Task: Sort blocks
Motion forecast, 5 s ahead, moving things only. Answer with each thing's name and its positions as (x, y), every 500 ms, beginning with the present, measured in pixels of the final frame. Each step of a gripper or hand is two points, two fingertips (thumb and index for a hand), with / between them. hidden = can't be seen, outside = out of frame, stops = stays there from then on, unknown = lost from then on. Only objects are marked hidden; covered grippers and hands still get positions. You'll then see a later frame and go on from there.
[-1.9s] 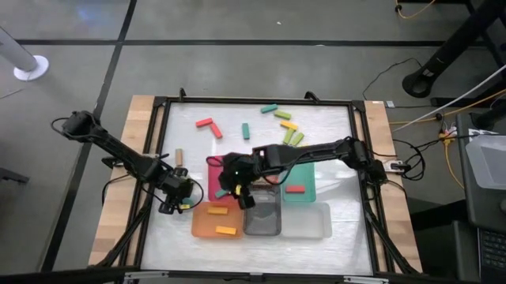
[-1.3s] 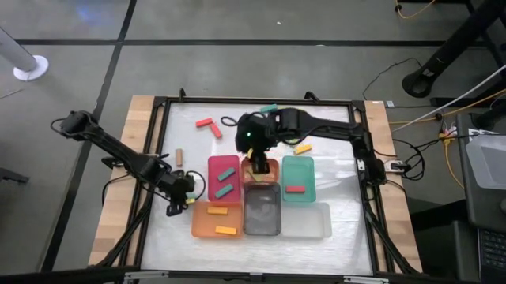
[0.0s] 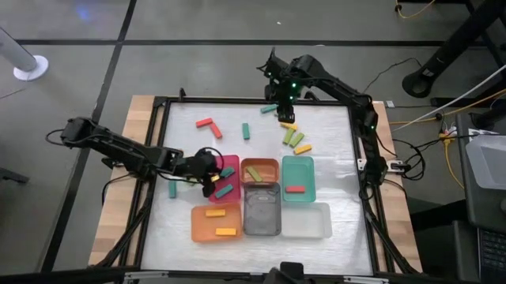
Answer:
teal block: (219, 177) (222, 180) (225, 182) stops
robot's left gripper: (223, 172)/(225, 177) (224, 171)/(226, 178) (223, 171)/(226, 177) (223, 172)/(227, 177) (222, 170)/(225, 175) (222, 170)/(224, 175) (222, 170)/(224, 175) (222, 170)/(224, 175) (222, 170)/(224, 175) (220, 168)/(222, 173) (209, 166)/(211, 171)
robot's right gripper: (280, 115)/(280, 108) (292, 114)/(293, 108) (276, 110)/(279, 103) (280, 115)/(282, 109) (280, 112)/(281, 110) (282, 112)/(282, 112) (282, 113)/(285, 108) (287, 113)/(292, 106) (286, 117)/(291, 111) (288, 116)/(290, 113) (282, 121)/(284, 119)

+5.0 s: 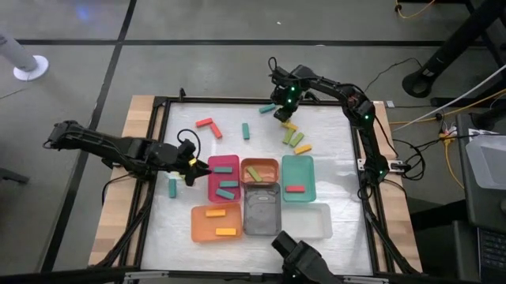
lime green block: (283, 118) (265, 147) (261, 166) hidden hidden hidden hidden hidden hidden hidden (266, 172)
robot's left gripper: (209, 166)/(211, 171) (195, 187)/(196, 192) (182, 184)/(185, 189) (188, 173)/(188, 181) (186, 175)/(186, 183) (187, 175)/(188, 183) (192, 175)/(192, 183) (196, 174)/(197, 183) (194, 176)/(194, 184) (195, 179)/(195, 183) (198, 184)/(198, 188)
robot's right gripper: (282, 121)/(284, 119) (267, 152)/(267, 150) (264, 168)/(264, 163) (260, 178)/(258, 168) (259, 178)/(257, 168) (259, 178)/(257, 168) (259, 178)/(257, 168) (259, 178)/(257, 168) (259, 178)/(257, 168) (260, 177)/(258, 167) (259, 161)/(257, 150)

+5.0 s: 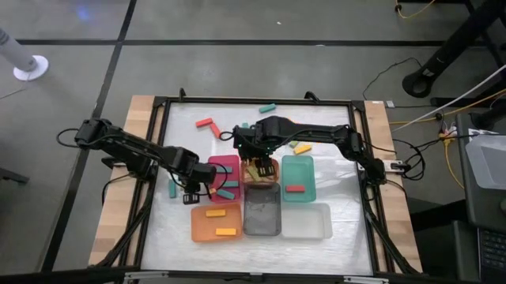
teal block: (246, 131) (246, 131) (246, 131) (246, 131) (246, 131) (246, 131) hidden hidden hidden hidden (230, 163)
lime green block: hidden (222, 177) (254, 163) (251, 167) (248, 172) stops
robot's left gripper: (198, 184)/(198, 188) (228, 174)/(228, 178) (259, 159)/(260, 165) (259, 157)/(262, 164) (243, 122)/(251, 125) (241, 126)/(248, 126) (243, 131)/(250, 131) (239, 135)/(244, 136) (246, 133)/(249, 134) (243, 135)/(245, 137) (225, 166)/(226, 170)
robot's right gripper: (259, 161)/(257, 150) (267, 138)/(267, 127) (270, 118)/(270, 109) (268, 115)/(269, 106) (278, 111)/(279, 102) (272, 109)/(274, 100) (269, 109)/(270, 99) (269, 109)/(270, 100) (269, 110)/(270, 101) (271, 113)/(272, 104) (276, 120)/(278, 112)

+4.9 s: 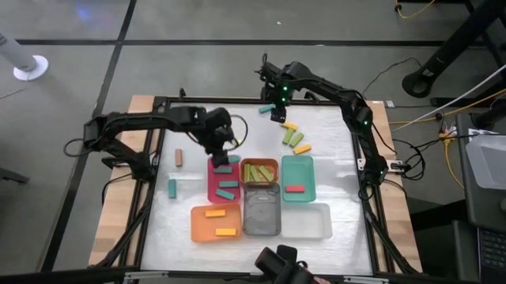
teal block: (231, 160) (228, 175) (225, 178) (223, 177) (223, 177) (223, 177) (223, 177) hidden hidden hidden hidden
yellow block: (289, 125) (289, 125) (289, 125) (289, 125) (288, 126) (278, 125) (260, 131) (238, 173) (224, 203) (222, 217) (222, 221)
robot's left gripper: (226, 161)/(228, 164) (223, 175)/(223, 180) (221, 176)/(221, 181) (216, 169)/(217, 176) (215, 169)/(217, 176) (200, 165)/(203, 171) (181, 166)/(185, 172) (179, 162)/(182, 168) (179, 161)/(183, 166) (166, 171)/(173, 174) (169, 187)/(176, 189)
robot's right gripper: (275, 117)/(277, 109) (281, 125)/(283, 117) (280, 123)/(283, 115) (282, 123)/(286, 115) (284, 130)/(287, 123) (280, 124)/(282, 121) (249, 129)/(250, 125) (223, 182)/(222, 176) (214, 213)/(213, 206) (214, 218)/(212, 210) (215, 200)/(214, 191)

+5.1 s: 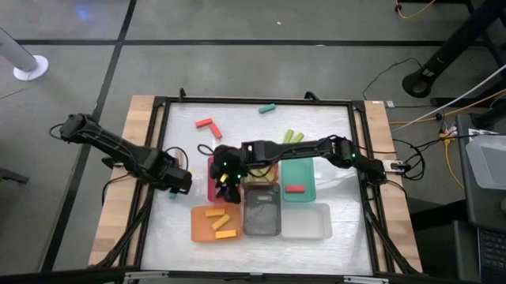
teal block: (172, 188) (172, 188) (172, 188) (186, 184) (200, 180) (215, 177) (229, 174) (235, 173) stops
human hand: outside outside outside outside outside outside outside (330, 282)/(334, 275) (322, 281)/(325, 271) (316, 278)/(315, 269) (309, 282)/(306, 275)
robot's left gripper: (168, 189)/(175, 191) (170, 191)/(177, 192) (169, 192)/(176, 192) (174, 193)/(178, 193) (196, 189)/(200, 188) (215, 176)/(217, 175) (225, 162)/(230, 164) (223, 134)/(228, 134) stops
robot's right gripper: (216, 196)/(215, 188) (219, 180)/(217, 171) (228, 161)/(226, 150) (249, 142)/(248, 132) (273, 113)/(274, 104) (286, 105)/(288, 97) (290, 111)/(292, 104) (291, 119)/(291, 112) (296, 131)/(293, 124) (293, 135)/(290, 129) (288, 140)/(284, 133)

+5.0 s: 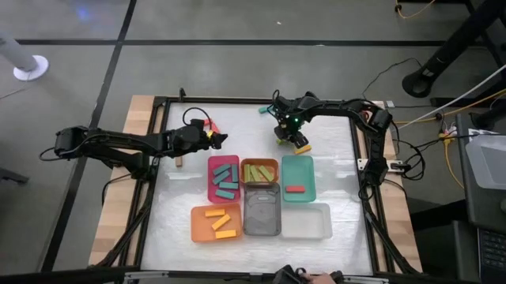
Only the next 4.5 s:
lime green block: (285, 139) (279, 135) (272, 137) (263, 157) (258, 168) (257, 170) (256, 171) stops
robot's left gripper: (221, 134)/(227, 135) (222, 135)/(228, 135) (222, 135)/(228, 135) (222, 134)/(228, 136) (220, 130)/(227, 131) (219, 127)/(225, 128) (217, 115)/(223, 118) (213, 114)/(220, 120) (211, 120)/(219, 124) (207, 129)/(216, 129)
robot's right gripper: (288, 140)/(284, 133) (287, 139)/(285, 135) (275, 137)/(274, 133) (268, 161)/(265, 156) (266, 166)/(261, 161) (262, 163)/(260, 158) (262, 164)/(260, 158) (260, 162)/(259, 156) (259, 163)/(258, 154) (260, 156)/(259, 144)

